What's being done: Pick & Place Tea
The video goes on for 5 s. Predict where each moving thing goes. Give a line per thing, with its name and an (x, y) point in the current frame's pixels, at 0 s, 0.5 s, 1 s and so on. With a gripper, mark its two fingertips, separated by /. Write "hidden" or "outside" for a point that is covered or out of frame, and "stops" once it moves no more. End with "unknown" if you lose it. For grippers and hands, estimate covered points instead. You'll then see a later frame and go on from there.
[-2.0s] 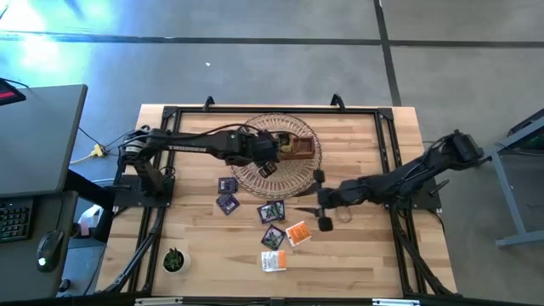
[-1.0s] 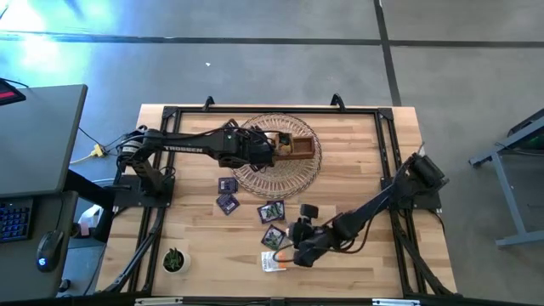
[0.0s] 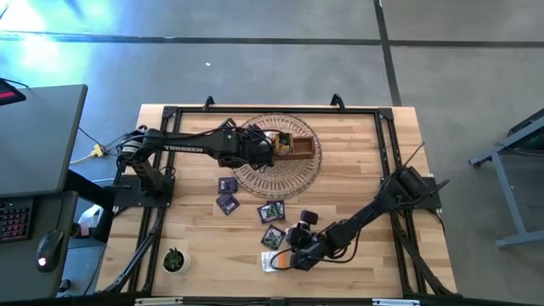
orange and white tea packet: (298, 233) (298, 229) (295, 225) (296, 223) (295, 223) (295, 223) (290, 209) (277, 175) (273, 147) (270, 139) (272, 133)
robot's left gripper: (245, 133)/(251, 139) (244, 132)/(250, 139) (242, 134)/(247, 141) (236, 139)/(242, 146) (238, 145)/(244, 152) (237, 144)/(243, 151) (231, 145)/(236, 153) (222, 157)/(229, 165) stops
robot's right gripper: (288, 239)/(290, 232) (294, 237)/(295, 233) (298, 233)/(298, 233) (295, 232)/(295, 232) (298, 237)/(297, 230) (298, 233)/(297, 223) (297, 223)/(297, 223) (282, 186)/(282, 186) (269, 149)/(269, 149) (268, 147)/(268, 147) (269, 140)/(269, 140)

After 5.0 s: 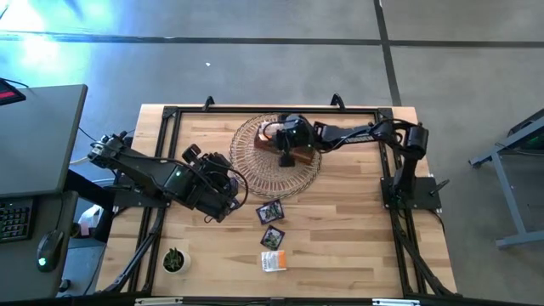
robot's left gripper: (222, 158)/(228, 166) (222, 157)/(228, 164) (222, 157)/(229, 164) (222, 156)/(229, 163) (222, 156)/(229, 163) (222, 157)/(229, 164) (222, 157)/(229, 164) (222, 156)/(229, 164) (222, 156)/(229, 164) (220, 151)/(228, 157) (210, 139)/(218, 143)
robot's right gripper: (269, 140)/(269, 140) (273, 132)/(273, 132) (275, 129)/(275, 129) (274, 127)/(276, 122) (287, 111)/(289, 108) (287, 117)/(287, 117) (287, 126)/(287, 126) (280, 137)/(280, 137) (279, 131)/(279, 131) (281, 128)/(281, 128) (305, 151)/(305, 151)

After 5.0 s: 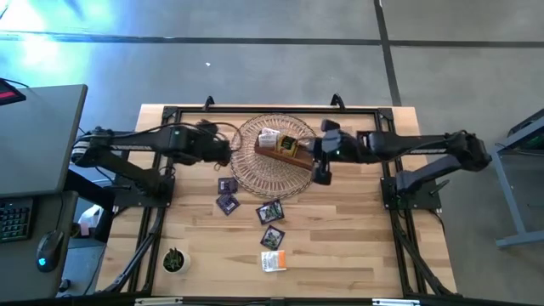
robot's left gripper: (210, 139)/(218, 143) (240, 143)/(246, 148) (257, 171)/(260, 178) (266, 231)/(266, 238) (260, 242)/(263, 248) (260, 262)/(263, 267) (264, 259)/(269, 263) (259, 257)/(265, 263) (262, 257)/(269, 261) (259, 254)/(266, 258) (261, 256)/(265, 259)
robot's right gripper: (305, 151)/(305, 151) (313, 171)/(313, 171) (308, 184)/(308, 184) (306, 188)/(306, 188) (297, 234)/(297, 234) (288, 260)/(288, 260) stops

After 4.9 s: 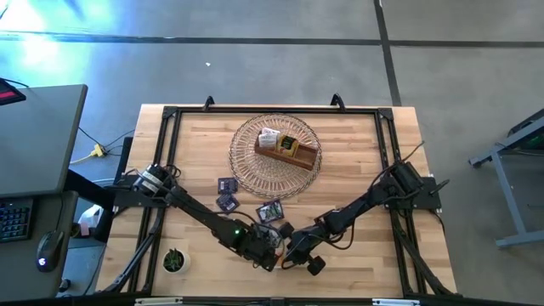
robot's left gripper: (259, 255)/(264, 258) (257, 258)/(261, 262) (257, 259)/(261, 262) (256, 256)/(261, 259) (258, 260)/(263, 262) (261, 261)/(265, 263) (262, 260)/(266, 262) (263, 257)/(267, 260) (265, 257)/(265, 257) (266, 241)/(266, 241) (261, 181)/(261, 181)
robot's right gripper: (285, 260)/(285, 260) (285, 260)/(285, 260) (285, 260)/(285, 260) (285, 260)/(285, 260) (284, 261)/(284, 261) (283, 261)/(283, 261) (281, 262)/(281, 262) (280, 261)/(280, 261) (281, 261)/(281, 261) (283, 259)/(283, 259) (306, 240)/(306, 240)

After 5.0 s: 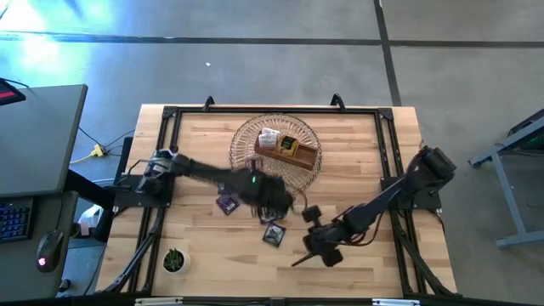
robot's left gripper: (261, 181)/(261, 181) (269, 131)/(269, 131) (266, 131)/(266, 131) (274, 136)/(274, 136) (275, 134)/(274, 140) (270, 141)/(271, 150) (239, 139)/(244, 147) (247, 183)/(251, 191) (255, 210)/(256, 219) stops
robot's right gripper: (306, 240)/(306, 240) (318, 229)/(318, 229) (326, 213)/(326, 213) (325, 206)/(325, 206) (324, 204)/(324, 204) (323, 200)/(323, 200) (326, 178)/(326, 178) (318, 187)/(318, 183) (292, 199)/(293, 192) (279, 203)/(281, 199) (272, 211)/(274, 207)

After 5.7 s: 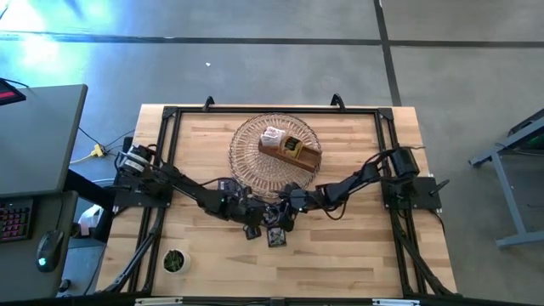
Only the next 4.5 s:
dark floral tea packet: (271, 214) (272, 213) (274, 211) (282, 208) (282, 208) (282, 208) (284, 209) stops
dark floral tea packet: (275, 207) (280, 196) (280, 196) (291, 178) (302, 147) (306, 144) (309, 144) (313, 143) (313, 143) hidden
robot's left gripper: (262, 209)/(264, 217) (263, 205)/(266, 214) (267, 204)/(270, 212) (261, 198)/(264, 207) (260, 196)/(264, 205) stops
robot's right gripper: (271, 210)/(271, 210) (274, 203)/(274, 203) (275, 203)/(275, 203) (284, 180)/(284, 180) (306, 146)/(306, 146) (307, 150)/(307, 150) (308, 153)/(308, 153) (314, 142)/(314, 142) (314, 144)/(314, 144) (318, 139)/(319, 133)

